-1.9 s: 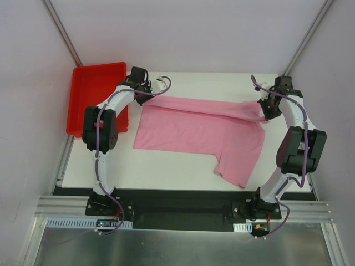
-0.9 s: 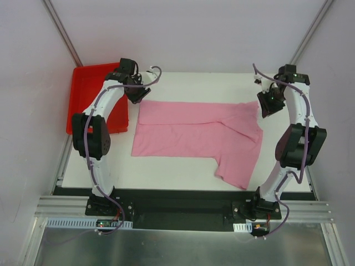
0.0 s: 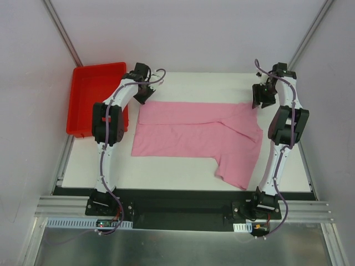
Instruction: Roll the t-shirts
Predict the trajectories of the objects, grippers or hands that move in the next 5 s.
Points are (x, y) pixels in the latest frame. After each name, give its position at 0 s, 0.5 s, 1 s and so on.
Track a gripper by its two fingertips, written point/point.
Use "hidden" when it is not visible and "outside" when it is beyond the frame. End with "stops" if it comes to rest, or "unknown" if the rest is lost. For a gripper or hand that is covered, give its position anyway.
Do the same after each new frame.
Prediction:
robot's left gripper: (143, 103)/(144, 103) (142, 107)/(142, 107) (140, 108)/(140, 108) (140, 109)/(140, 109) (140, 109)/(140, 109) (140, 110)/(141, 110) (140, 110)/(140, 111) (140, 110)/(140, 110) (144, 90)/(147, 92) (142, 111)/(147, 114) (141, 114)/(147, 118)
robot's right gripper: (253, 108)/(262, 107) (253, 106)/(257, 107) (261, 108)/(263, 108) (251, 100)/(260, 105) (254, 100)/(262, 104) (256, 99)/(257, 100) (251, 102)/(252, 102) (263, 103)/(264, 104) (261, 94)/(267, 96) (234, 112)/(240, 111) (235, 115)/(241, 113)

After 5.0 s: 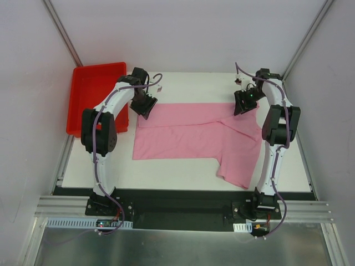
pink t-shirt: (204, 136) (204, 136) (204, 136) (204, 136) (204, 136) (204, 133) (204, 128) stops
robot's left gripper: (141, 114)/(147, 118) (141, 114)/(147, 118) (140, 113)/(146, 118) (138, 110)/(144, 114) (138, 111)/(143, 114) (138, 110)/(140, 112) (137, 102)/(142, 105) (143, 88)/(154, 98) (140, 109)/(154, 120) (131, 113)/(145, 122) (127, 110)/(141, 119)
robot's right gripper: (235, 115)/(241, 113) (234, 118)/(238, 117) (235, 117)/(235, 117) (219, 132)/(223, 130) (245, 115)/(247, 114) (249, 114)/(250, 114) (254, 107)/(254, 107) (259, 113)/(267, 107) (249, 184)/(247, 172) (247, 180)/(245, 172) (248, 183)/(245, 176)

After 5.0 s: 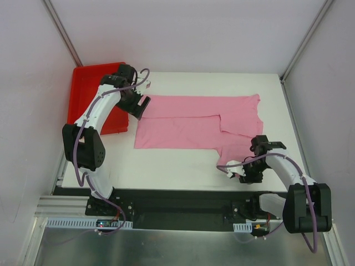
pink t-shirt: (205, 127) (205, 127) (205, 127) (206, 128) (205, 125) (206, 119) (206, 115) (204, 115) stops
robot's left gripper: (126, 110)/(140, 119) (129, 135)/(140, 140) (131, 144)/(139, 148) (134, 147)/(135, 147) (139, 139)/(140, 139) (138, 118)/(139, 119) (137, 113)/(138, 114) (136, 114)/(137, 114) (135, 110)/(139, 113) (130, 108)/(138, 112) (139, 119)/(140, 119)
robot's right gripper: (248, 183)/(245, 176) (246, 176)/(246, 176) (248, 179)/(248, 179) (249, 179)/(249, 179) (260, 149)/(260, 149) (273, 124)/(273, 124) (273, 110)/(274, 110) (263, 103)/(264, 103) (259, 100)/(262, 98) (255, 113)/(260, 109) (256, 131)/(260, 128)

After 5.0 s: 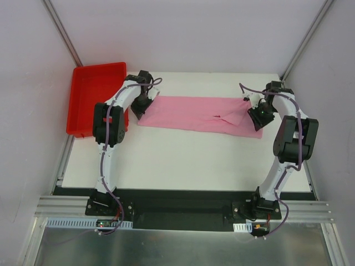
pink t-shirt: (202, 115) (202, 116) (205, 125) stops
robot's left gripper: (139, 118)/(140, 119) (137, 127)/(138, 127) (136, 144)/(140, 146) (154, 114)/(160, 118) (150, 130)/(155, 134) (149, 130)/(154, 134) (149, 129)/(154, 133) (149, 129)/(154, 133) (149, 127)/(155, 132) (146, 132)/(150, 136) (143, 141)/(146, 144)
robot's right gripper: (256, 130)/(260, 127) (260, 138)/(261, 138) (261, 140)/(266, 138) (248, 123)/(254, 119) (238, 128)/(241, 126) (236, 133)/(240, 130) (238, 133)/(241, 130) (238, 131)/(239, 131) (233, 116)/(234, 115) (234, 108)/(240, 103) (240, 121)/(242, 120)

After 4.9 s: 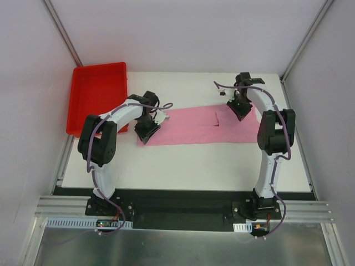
pink t-shirt: (204, 125) (199, 126) (195, 127) (194, 128) (192, 130) (195, 132) (197, 132) (196, 133) (194, 132) (194, 129) (195, 126)
robot's left gripper: (143, 140)/(146, 143) (144, 149)/(146, 153) (151, 168)/(153, 173) (156, 155)/(156, 156) (159, 163)/(160, 164) (189, 170)/(189, 171) (187, 168)/(187, 169) (199, 171)/(199, 171) (197, 144)/(200, 150) (190, 126)/(190, 127) (192, 128)/(193, 128)
robot's right gripper: (240, 120)/(242, 119) (239, 117)/(239, 116) (229, 93)/(230, 92) (236, 109)/(236, 109) (233, 103)/(233, 103) (224, 94)/(224, 93) (225, 98)/(226, 97) (211, 95)/(211, 94) (212, 86)/(219, 79) (222, 110)/(231, 102) (224, 132)/(232, 125)

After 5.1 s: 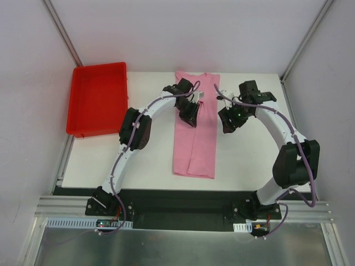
pink t-shirt: (195, 125) (195, 121) (195, 121) (195, 121) (195, 121) (195, 121) (195, 121) (196, 116) (195, 112) stops
robot's left gripper: (193, 124)/(195, 125) (175, 113)/(187, 118) (155, 160)/(168, 162) (166, 162)/(175, 160) (168, 164)/(175, 162) (172, 165)/(175, 164) (175, 161)/(175, 161) (175, 148)/(176, 148) (175, 140)/(176, 140) (173, 137)/(174, 137) (165, 128)/(173, 128)
robot's right gripper: (224, 132)/(231, 125) (230, 144)/(241, 128) (212, 170)/(214, 150) (215, 176)/(213, 167) (212, 176)/(209, 168) (211, 173)/(208, 169) (211, 171)/(211, 171) (213, 158)/(213, 158) (210, 149)/(210, 148) (209, 139)/(209, 139) (209, 135)/(215, 119)

